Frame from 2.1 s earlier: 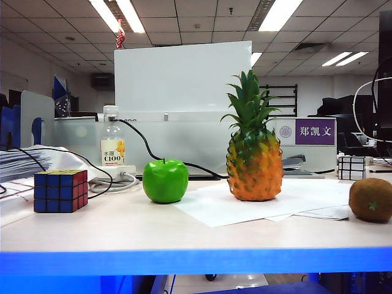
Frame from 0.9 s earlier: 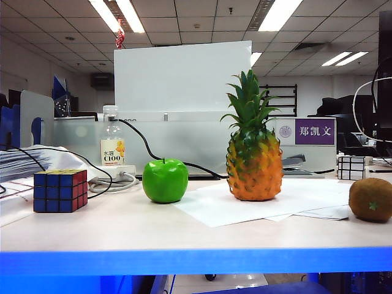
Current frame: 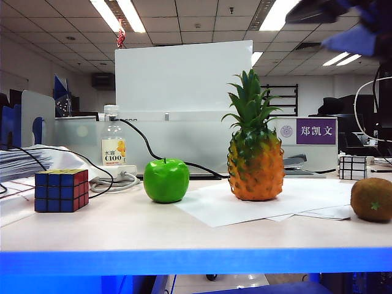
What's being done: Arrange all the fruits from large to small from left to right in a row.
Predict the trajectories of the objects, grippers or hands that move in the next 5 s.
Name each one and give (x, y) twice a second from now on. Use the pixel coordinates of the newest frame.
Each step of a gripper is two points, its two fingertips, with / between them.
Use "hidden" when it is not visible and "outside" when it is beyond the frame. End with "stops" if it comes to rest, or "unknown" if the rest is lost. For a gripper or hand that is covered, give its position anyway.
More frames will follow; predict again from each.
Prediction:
pineapple: (254, 146) (253, 146) (247, 146) (251, 146) (245, 133) (222, 93) (180, 85) (159, 116) (149, 133) (142, 141) (144, 148)
robot's right gripper: (289, 18)/(329, 44) (254, 59)/(287, 73) (223, 85)/(254, 93) (232, 92)/(256, 97) (240, 92)/(244, 93) (234, 33)/(237, 35) (140, 11)/(144, 16) (117, 51)/(123, 52) (117, 51)/(122, 53) (113, 56)/(118, 58) (110, 64)/(118, 66)

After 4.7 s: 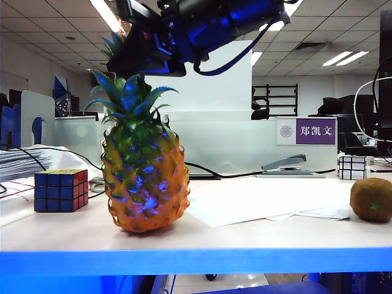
pineapple: (141, 147) (146, 149) stops
green apple: (165, 181) hidden hidden hidden hidden hidden hidden hidden hidden hidden (124, 181)
robot's right gripper: (112, 65)/(117, 67) (96, 44)/(126, 56) (88, 17)/(137, 37) outside (208, 104)/(235, 117) (195, 131)/(214, 143) (176, 152)/(194, 159) (161, 160)/(181, 164) (152, 165)/(174, 168) (160, 164)/(169, 166) (171, 159)/(172, 159)

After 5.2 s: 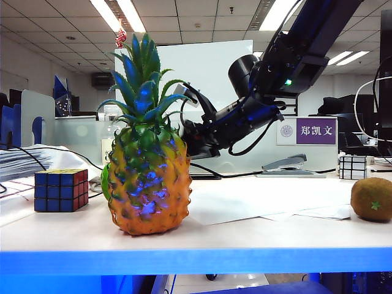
green apple: (124, 181) (124, 181) (124, 181) (124, 181) (124, 181) (124, 181) (124, 181) (124, 181) hidden hidden (148, 48)
robot's left gripper: outside outside outside outside (50, 49)/(62, 40) (75, 119)/(88, 128) (111, 144)/(119, 159) (120, 166)/(130, 184) (129, 166)/(140, 182) (129, 168)/(139, 181) (131, 85)/(146, 92)
robot's right gripper: (166, 158)/(175, 159) (147, 128)/(166, 141) (142, 140)/(163, 149) (185, 57)/(206, 73) outside outside outside stops

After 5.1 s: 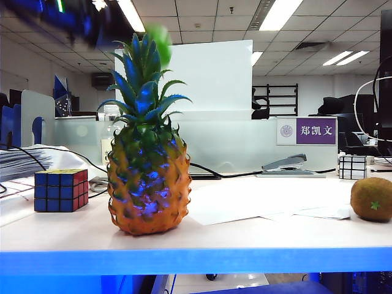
green apple: (148, 48) (264, 34) (294, 80) (314, 99) (309, 97) (268, 139) (260, 176) (271, 188) (272, 196) (272, 198) (281, 199)
robot's left gripper: (143, 44)/(155, 39) outside (271, 78)/(290, 89) (299, 92)/(338, 98) (278, 81)/(340, 86) (240, 124)/(298, 126) (236, 167)/(290, 166) (245, 174)/(300, 174) (248, 178)/(303, 182) (248, 180)/(303, 184) (249, 177)/(321, 184)

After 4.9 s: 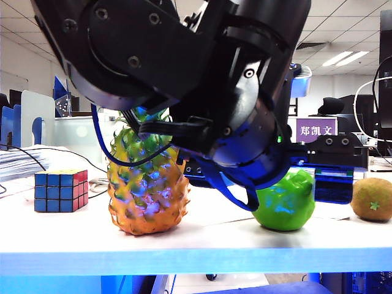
robot's left gripper: (249, 177)/(322, 184) (266, 157)/(339, 152) outside outside outside stops

